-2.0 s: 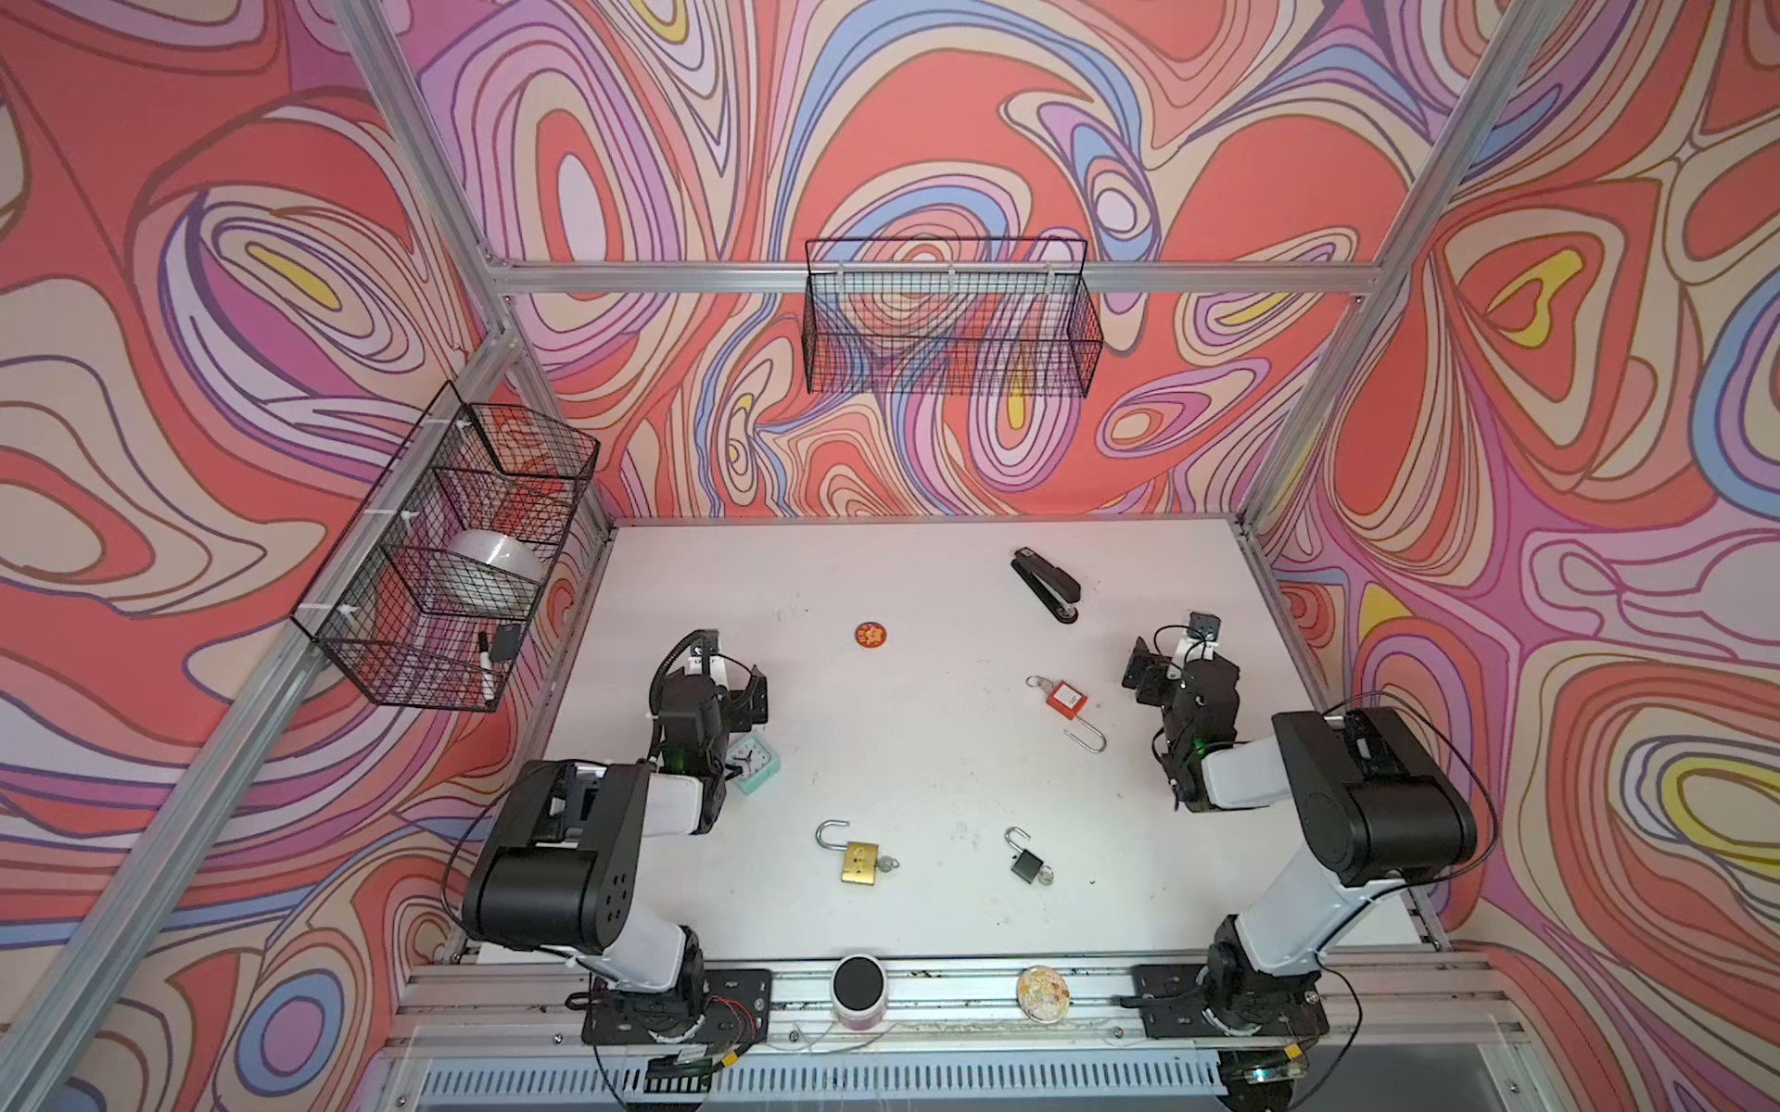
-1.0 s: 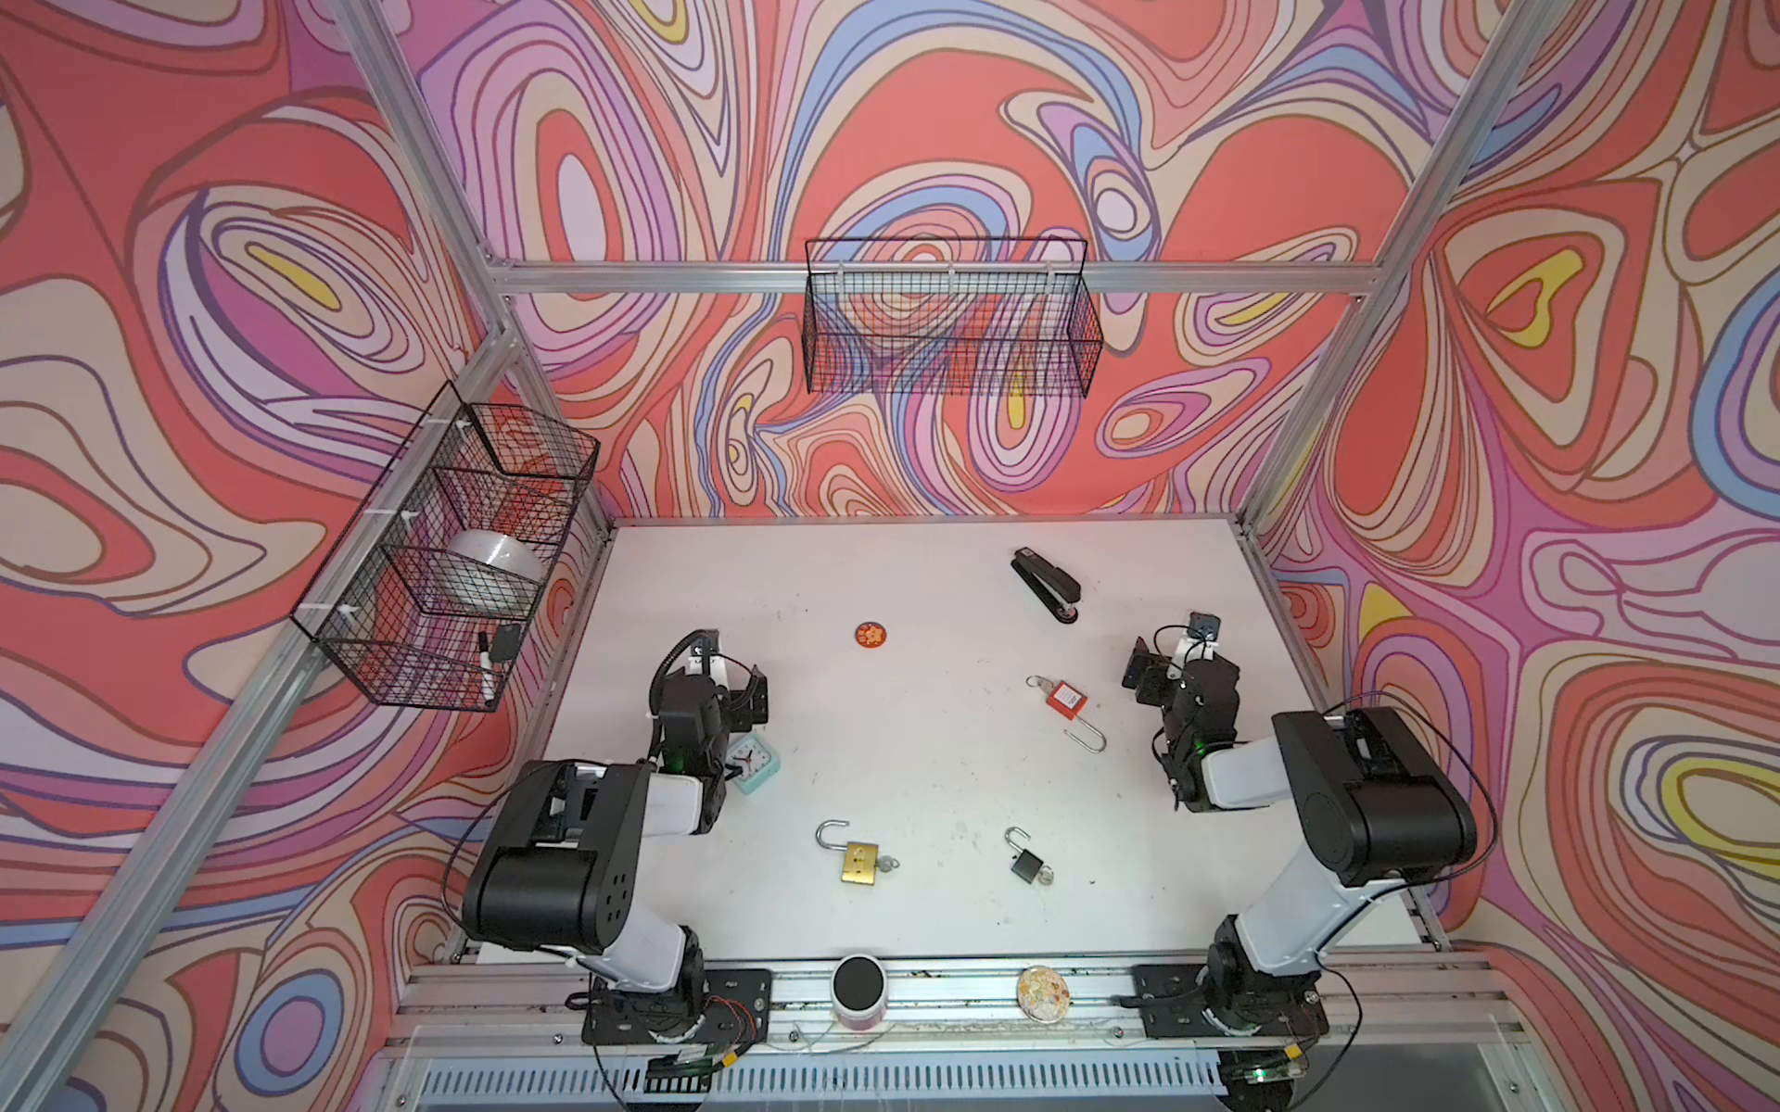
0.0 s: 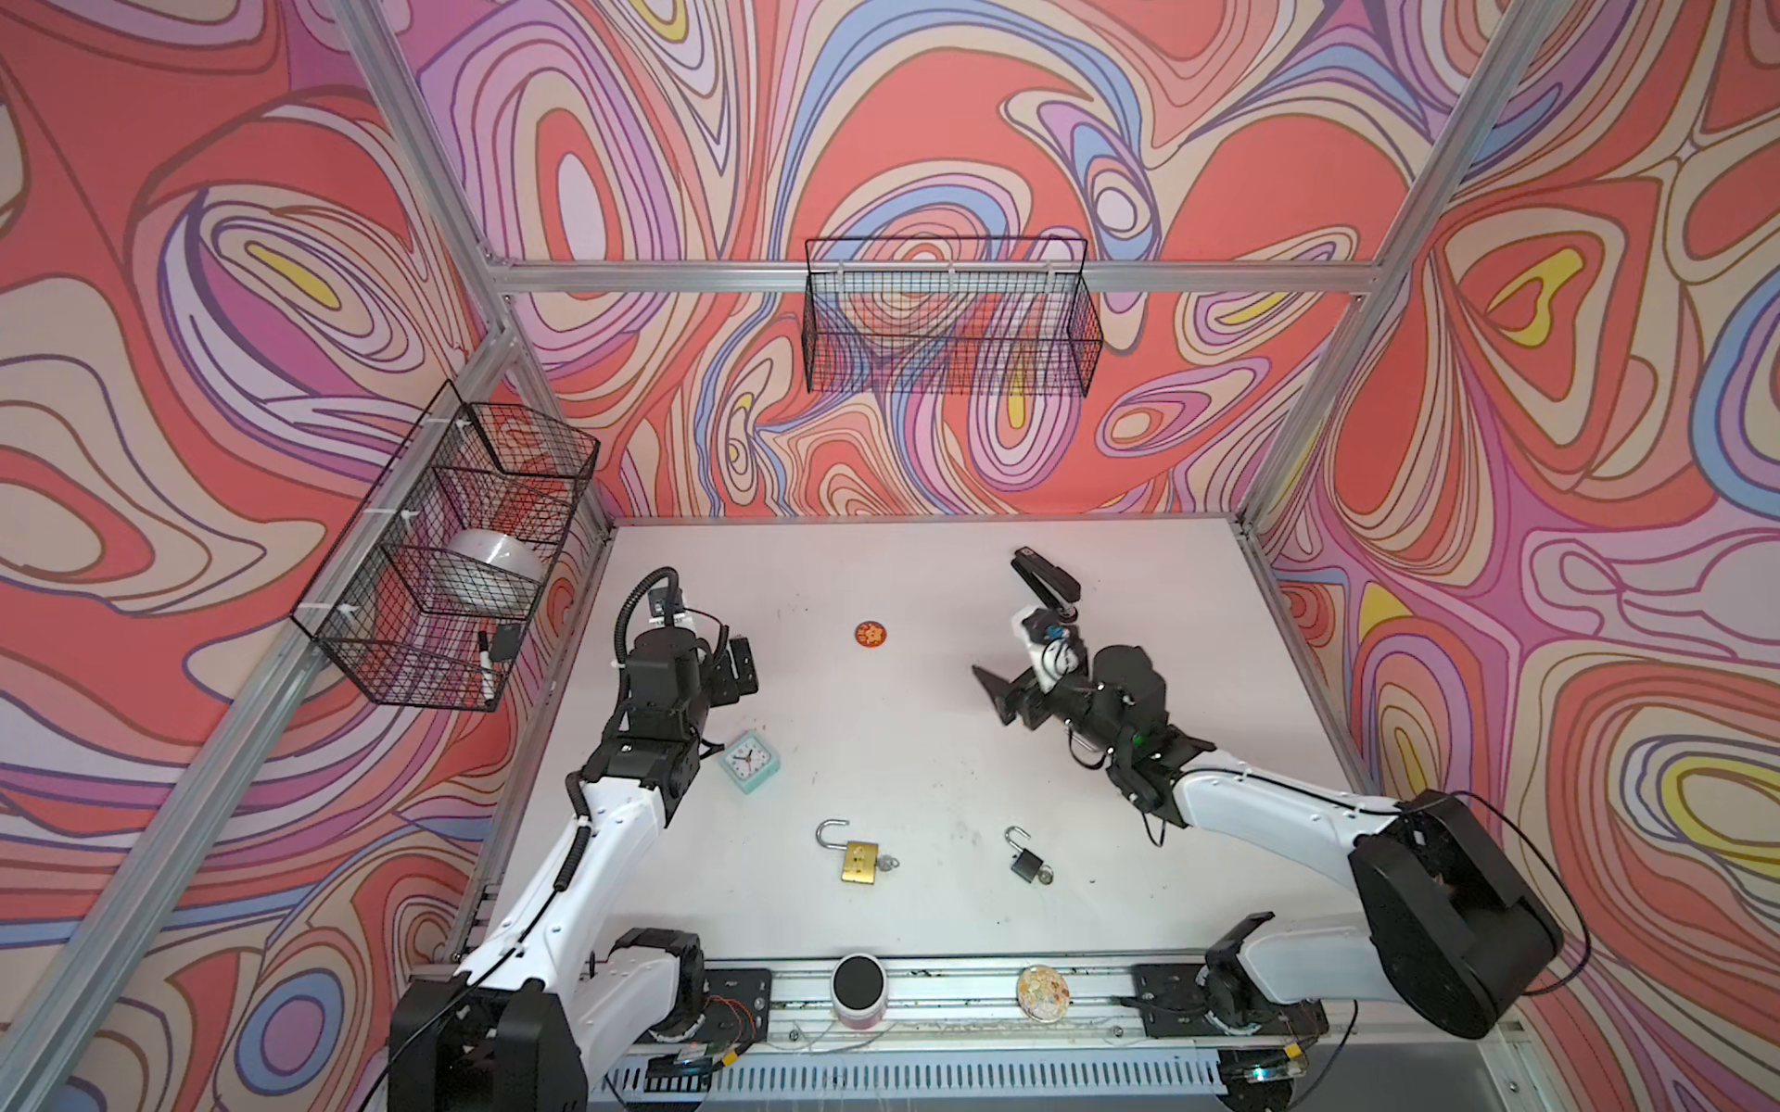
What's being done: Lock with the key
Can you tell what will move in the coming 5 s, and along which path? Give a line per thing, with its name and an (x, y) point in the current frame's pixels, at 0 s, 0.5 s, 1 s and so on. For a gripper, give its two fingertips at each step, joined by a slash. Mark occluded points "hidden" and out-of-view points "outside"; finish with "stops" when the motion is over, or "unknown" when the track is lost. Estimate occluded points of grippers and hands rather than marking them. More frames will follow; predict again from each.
brass padlock with key: (857, 856) (857, 856) (856, 856) (858, 850) (893, 803) (940, 747) (986, 701) (996, 688) (1004, 675) stops
robot's left gripper: (664, 653)/(738, 640) (693, 725)/(760, 701) (700, 738)/(764, 711) (711, 743)/(768, 716) (770, 711)/(820, 693) (834, 676)/(883, 665) (894, 666)/(937, 661) (919, 667)/(958, 662) (947, 676)/(979, 673) (976, 664)/(999, 659) (992, 664)/(1004, 662)
robot's right gripper: (974, 670)/(1023, 630) (877, 849)/(889, 783) (862, 892)/(866, 837) (859, 879)/(863, 844) (886, 847)/(893, 812) (940, 760)/(953, 729) (984, 728)/(999, 699) (996, 714)/(1012, 685) (999, 700)/(1015, 672) (994, 696)/(1008, 667) (992, 688)/(1006, 658)

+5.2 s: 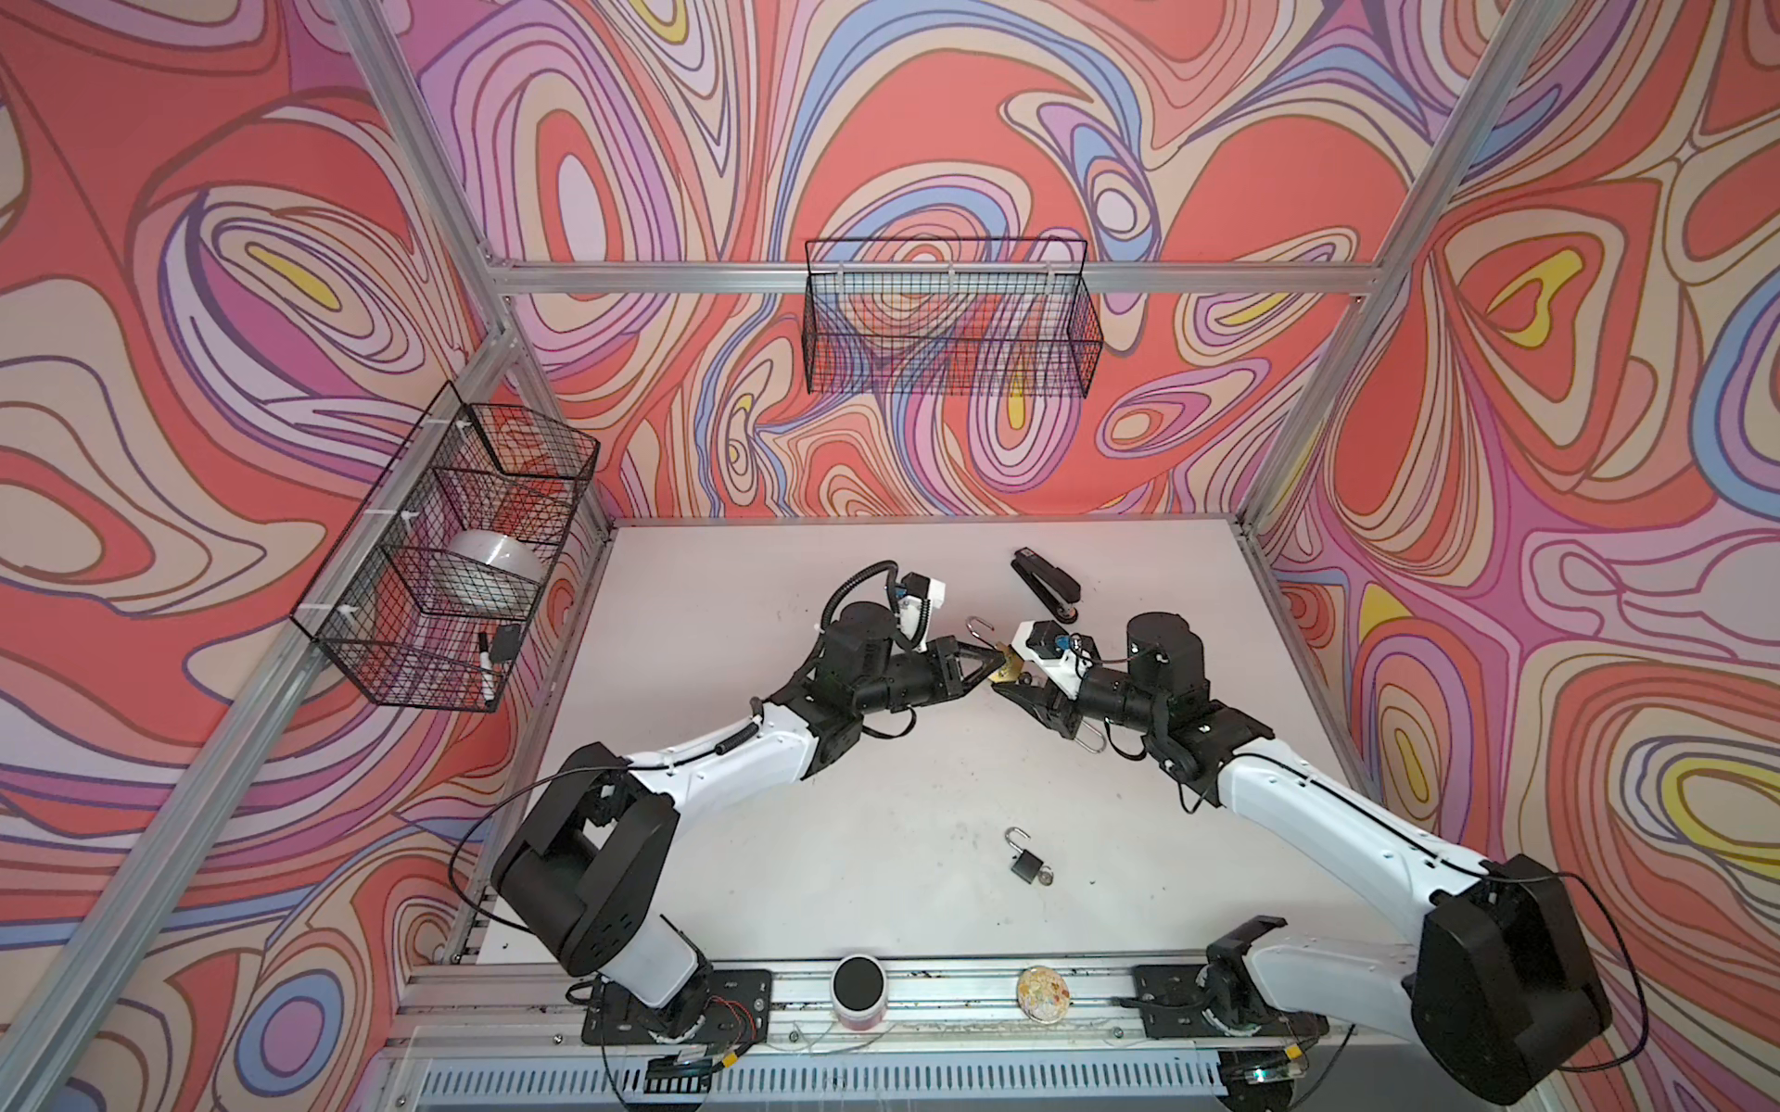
brass padlock with key: (1001, 659) (988, 625) (972, 579) (978, 562) (977, 555) (975, 552) (968, 560) (959, 578) (953, 589) (947, 599) (938, 608)
robot's left gripper: (996, 659)/(999, 658) (991, 647)/(997, 645) (966, 581)/(969, 578) (973, 561)/(975, 560) (974, 553)/(975, 552) (972, 552)/(973, 550) (960, 556)/(964, 551) (896, 553)/(901, 545) (904, 557)/(916, 550) (879, 552)/(891, 545) (874, 555)/(888, 547)
robot's right gripper: (994, 685)/(1008, 654) (1000, 669)/(1029, 620) (1015, 582)/(1038, 569) (1011, 549)/(1019, 555) (996, 547)/(999, 552) (985, 552)/(985, 554) (975, 564)/(975, 566) (973, 574)/(974, 575) (970, 586)/(972, 587) (959, 596)/(960, 596) (952, 604)/(954, 603)

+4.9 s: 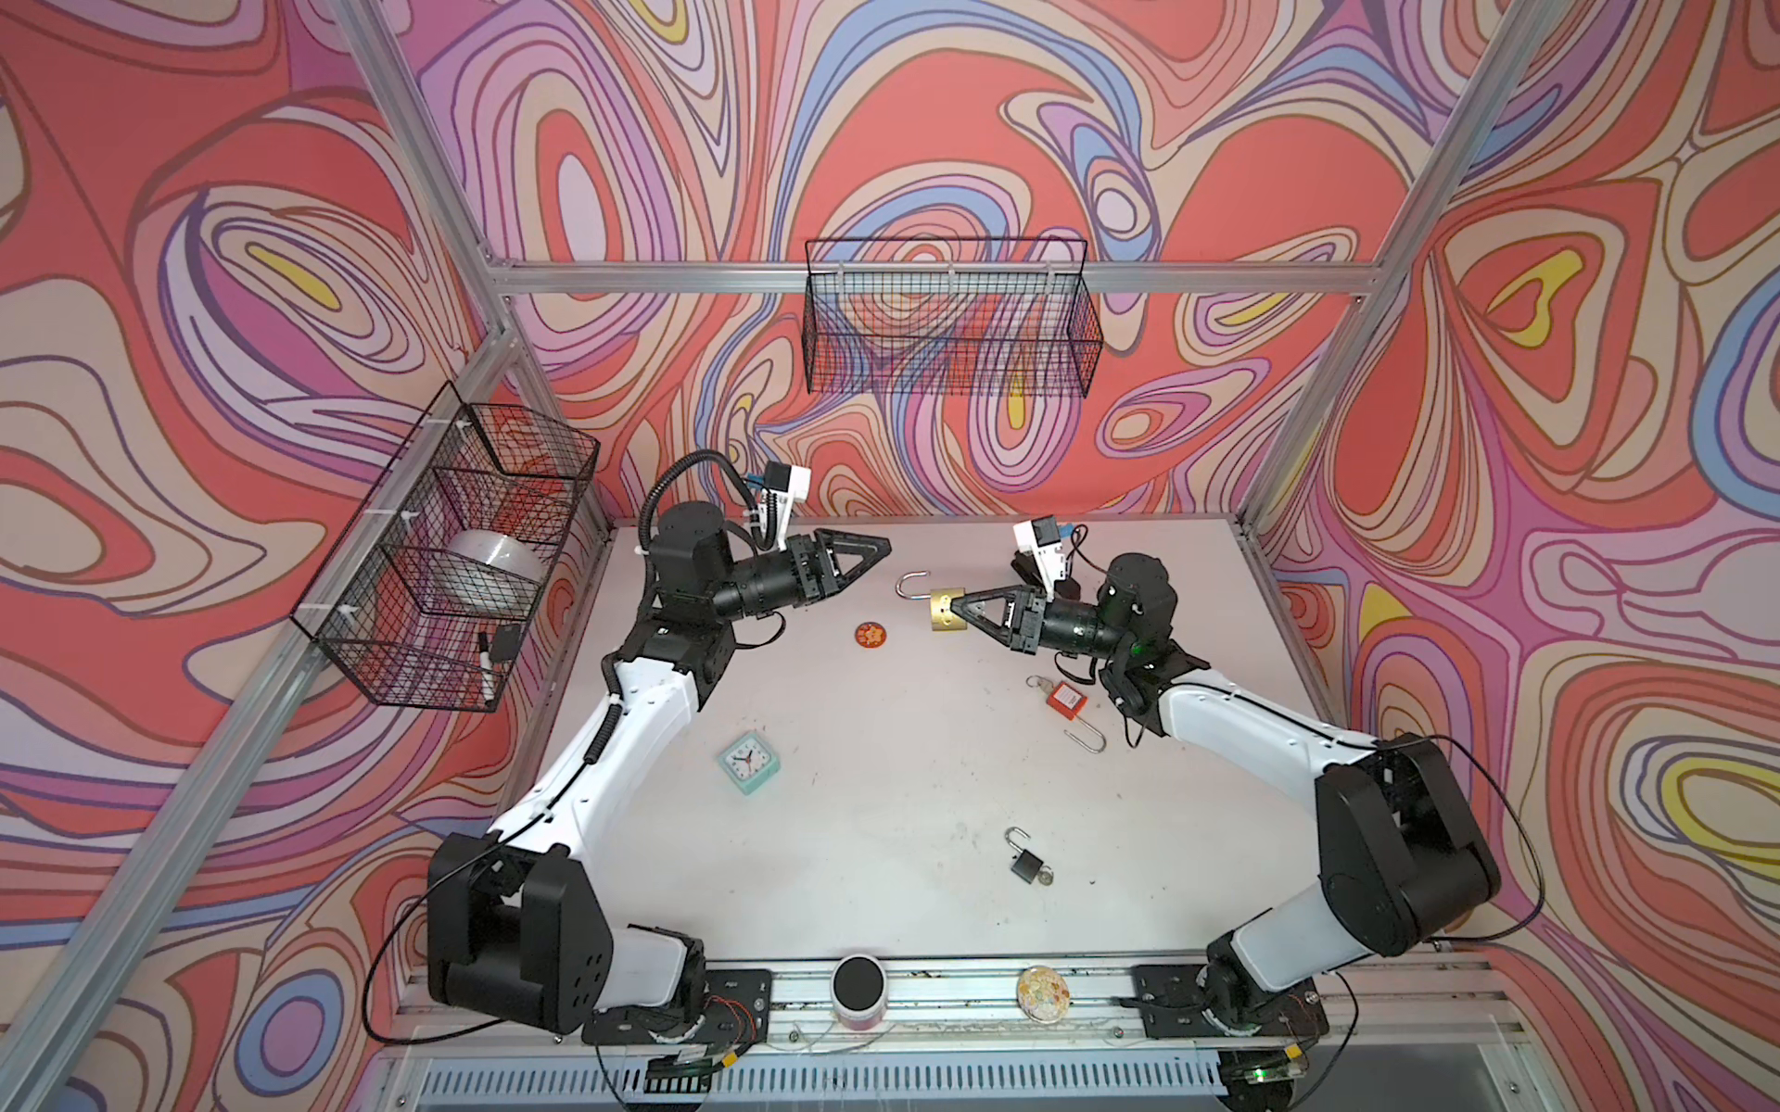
brass padlock with key: (940, 606) (923, 620) (907, 614) (903, 610) (899, 605) (906, 596) (919, 584) stops
robot's right gripper: (953, 603)/(955, 602) (937, 616)/(938, 614) (922, 611)/(922, 609) (918, 607)/(919, 604) (912, 599)/(912, 597) (921, 592)/(920, 589) (936, 578)/(934, 575) stops

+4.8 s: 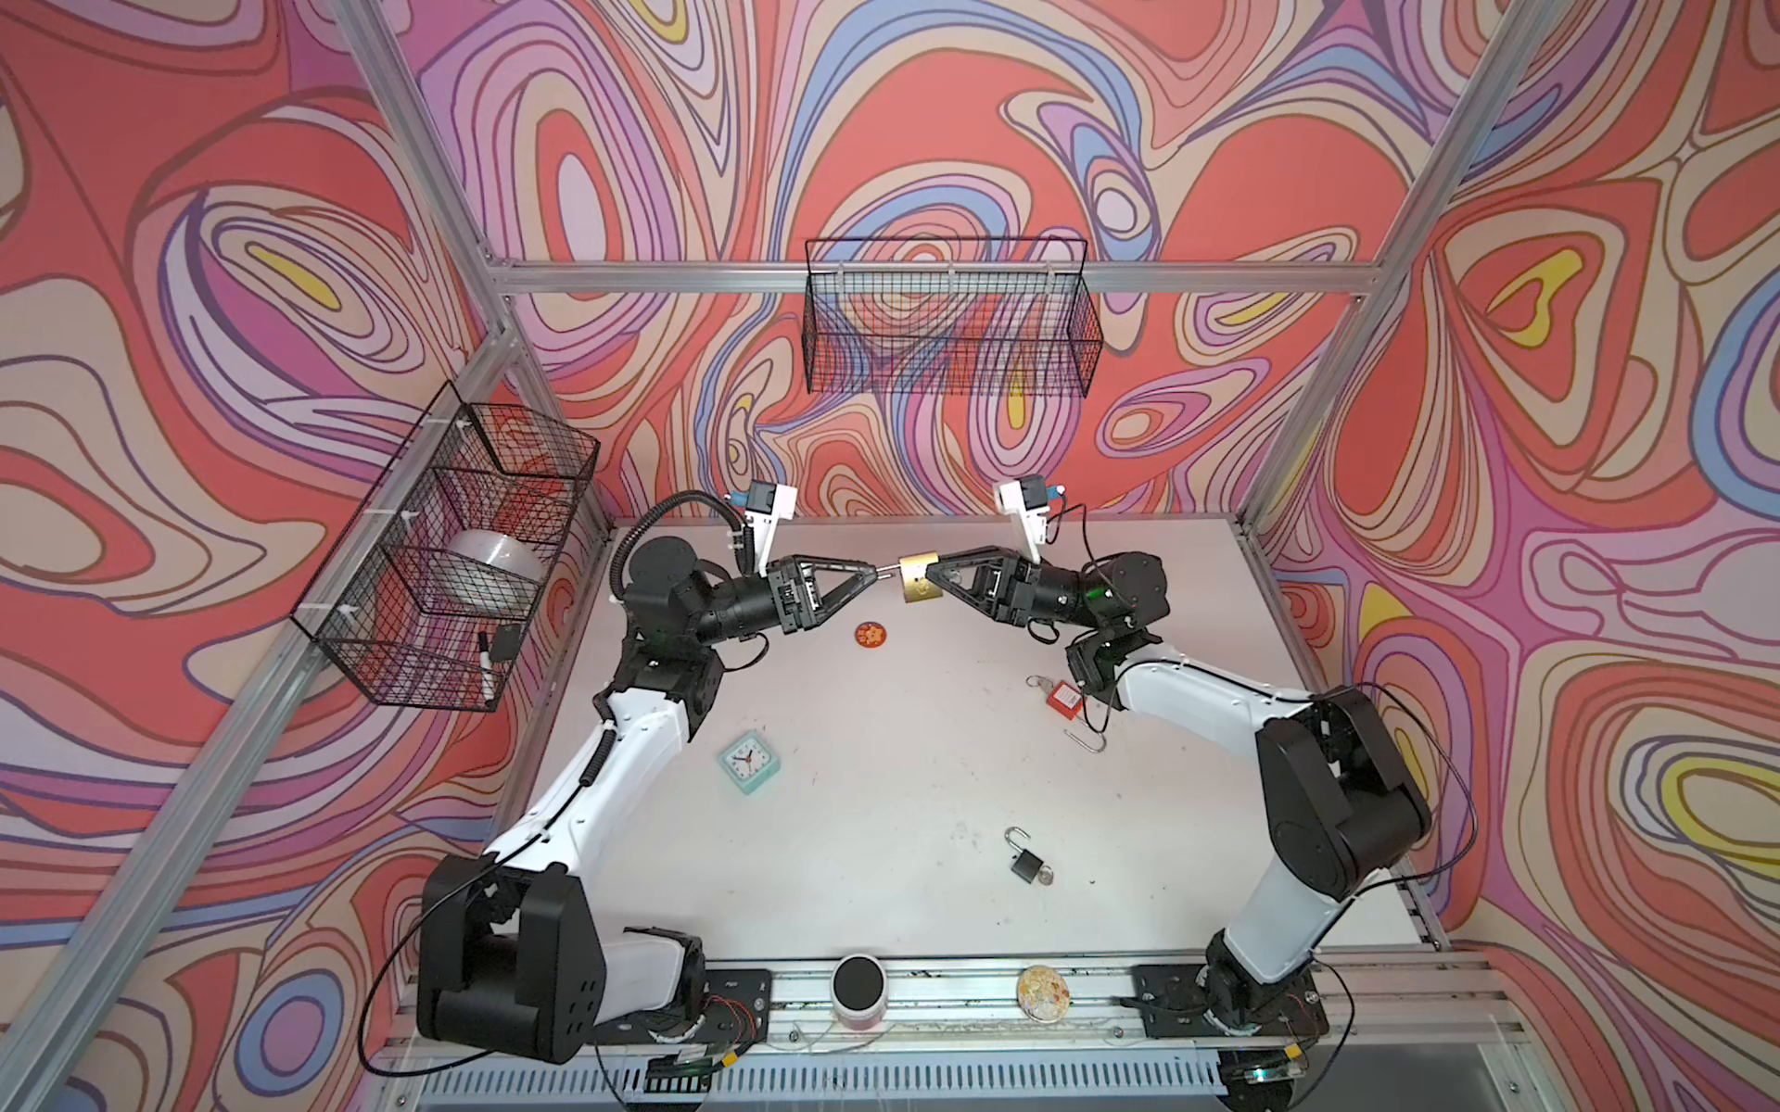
robot's left gripper: (867, 569)/(874, 573) (874, 574)/(875, 574) (877, 571)/(878, 572) (887, 558)/(888, 559) (889, 550)/(890, 550) (899, 540)/(899, 540) (890, 529)/(891, 530) (902, 521)/(902, 522) (899, 539)/(902, 542) (886, 563)/(893, 571) (888, 572)/(891, 575)

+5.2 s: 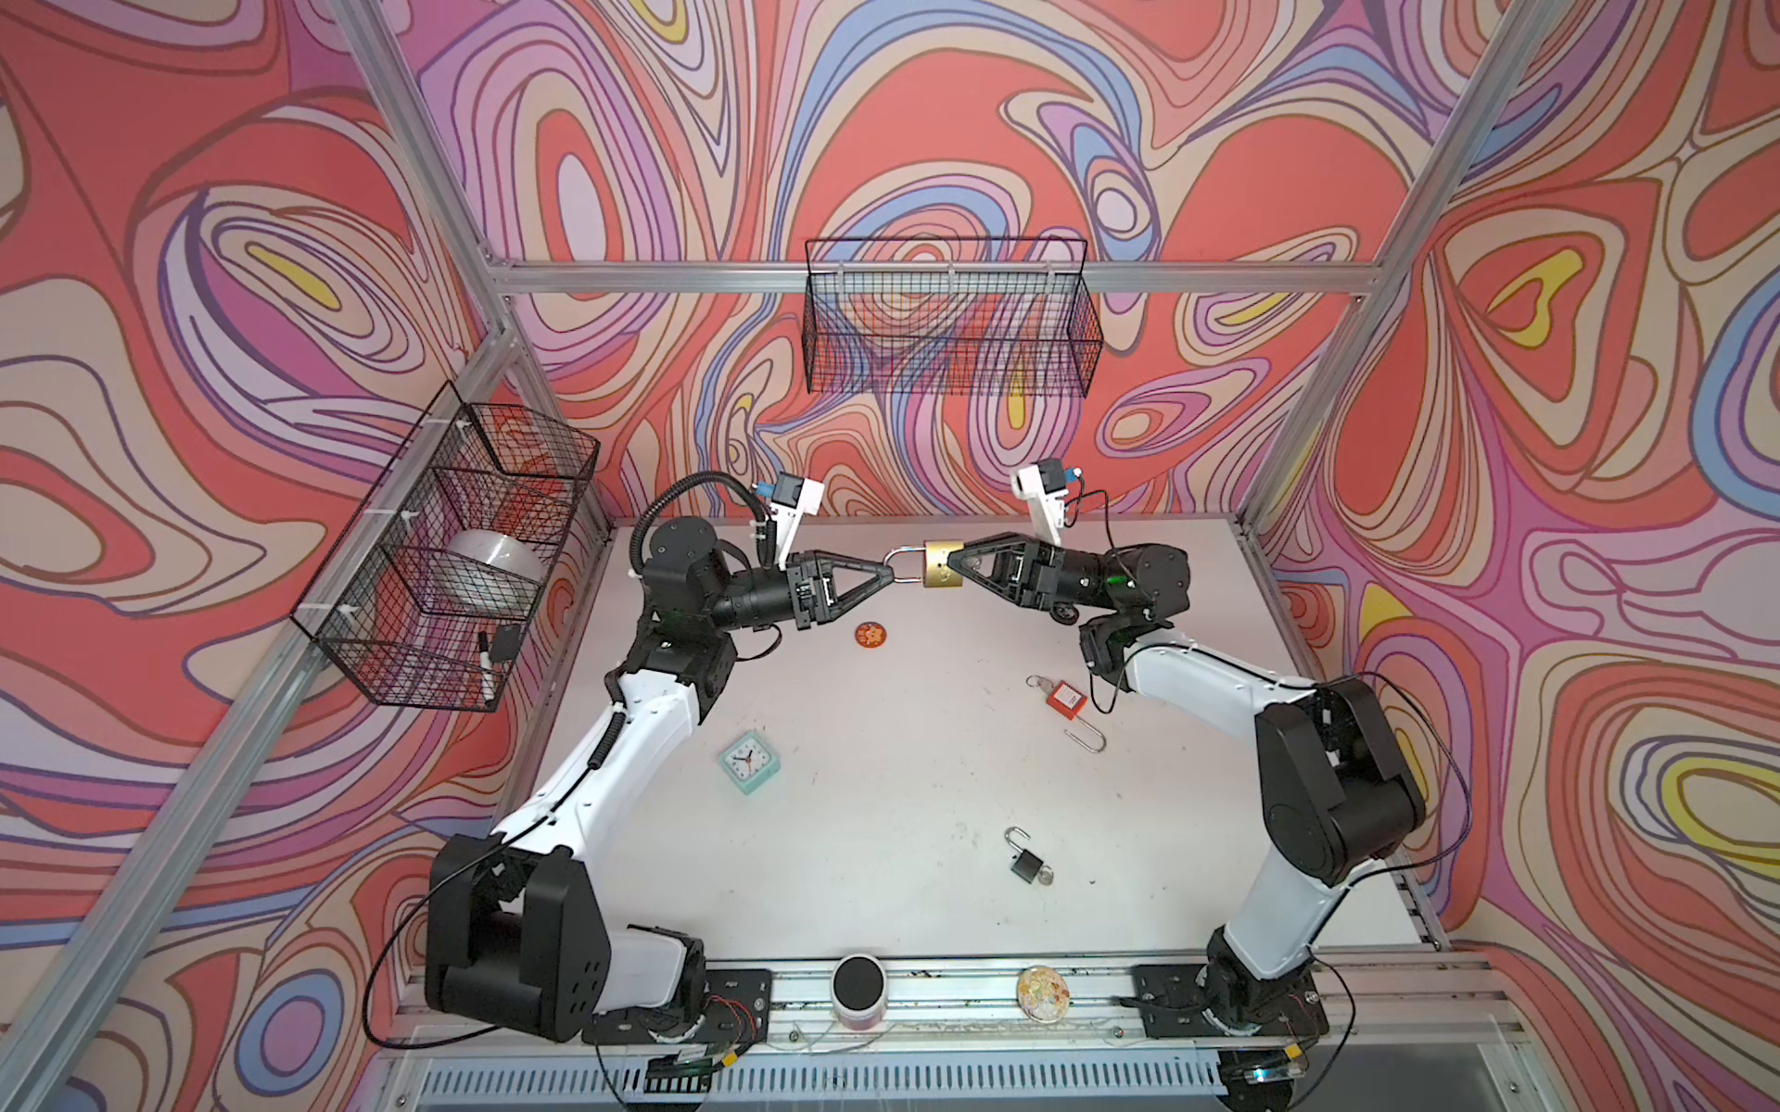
brass padlock with key: (934, 564) (930, 567) (929, 558) (929, 537) (918, 550) (904, 620) (926, 580) (930, 543) (924, 534) stops
robot's left gripper: (888, 572)/(891, 574) (890, 573)/(890, 573) (900, 577)/(900, 578) (902, 568)/(903, 568) (917, 593)/(917, 593) (887, 532)/(887, 533) (878, 528)/(885, 537) (893, 535)/(902, 547) (900, 538)/(905, 544) stops
robot's right gripper: (951, 557)/(947, 555) (947, 560)/(944, 559) (943, 552)/(940, 550) (940, 545)/(937, 542) (917, 530)/(916, 527) (903, 599)/(902, 596) (943, 553)/(942, 550) (950, 517)/(947, 513) (942, 508)/(939, 505) (941, 509)/(939, 505) (947, 523)/(935, 510)

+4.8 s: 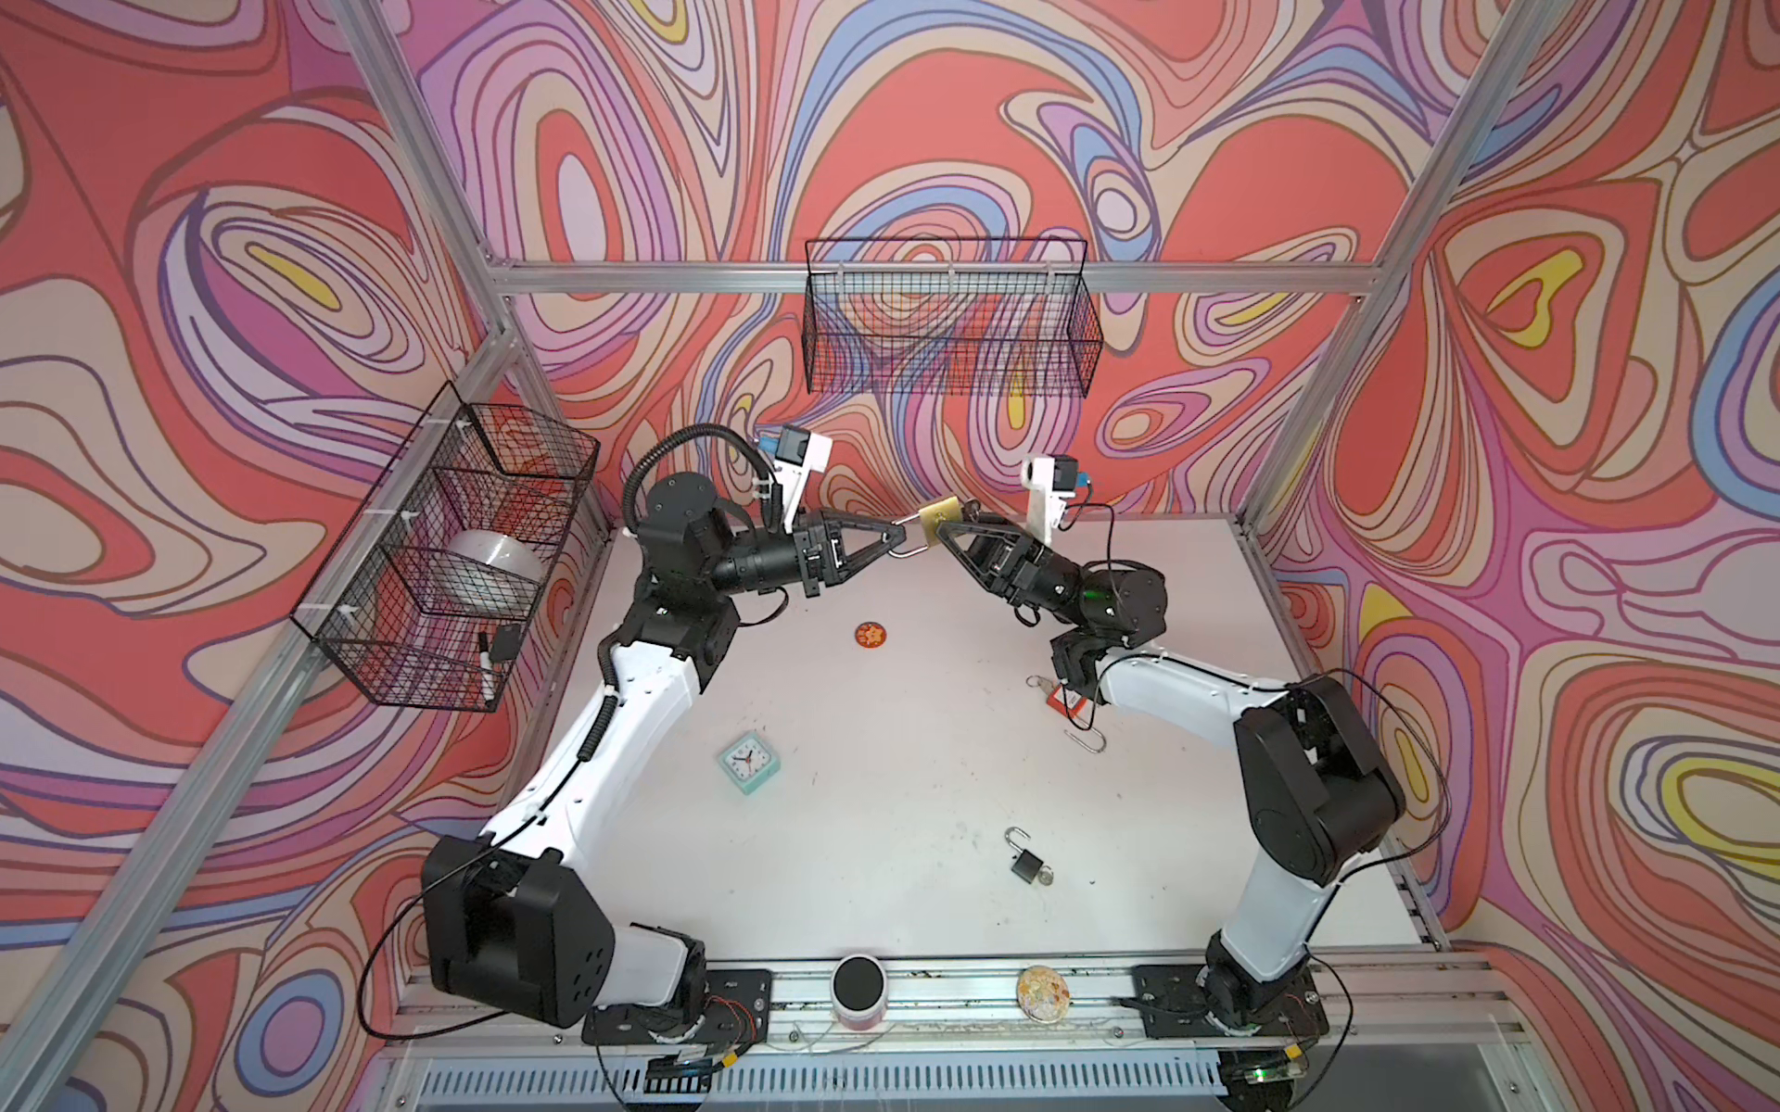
brass padlock with key: (932, 523) (934, 537) (934, 553) (939, 567) (936, 574) (939, 565) stops
robot's left gripper: (902, 531)/(903, 533) (903, 540)/(903, 541) (900, 555)/(900, 557) (906, 568)/(906, 570) (907, 567)/(908, 571) (893, 556)/(897, 574) (886, 548)/(891, 571) (881, 541)/(887, 566) (881, 535)/(886, 557) (892, 545)/(894, 555) (893, 555)/(894, 562)
robot's right gripper: (942, 524)/(934, 516) (958, 530)/(947, 506) (965, 559)/(958, 524) (957, 582)/(950, 555) (940, 575)/(939, 570) stops

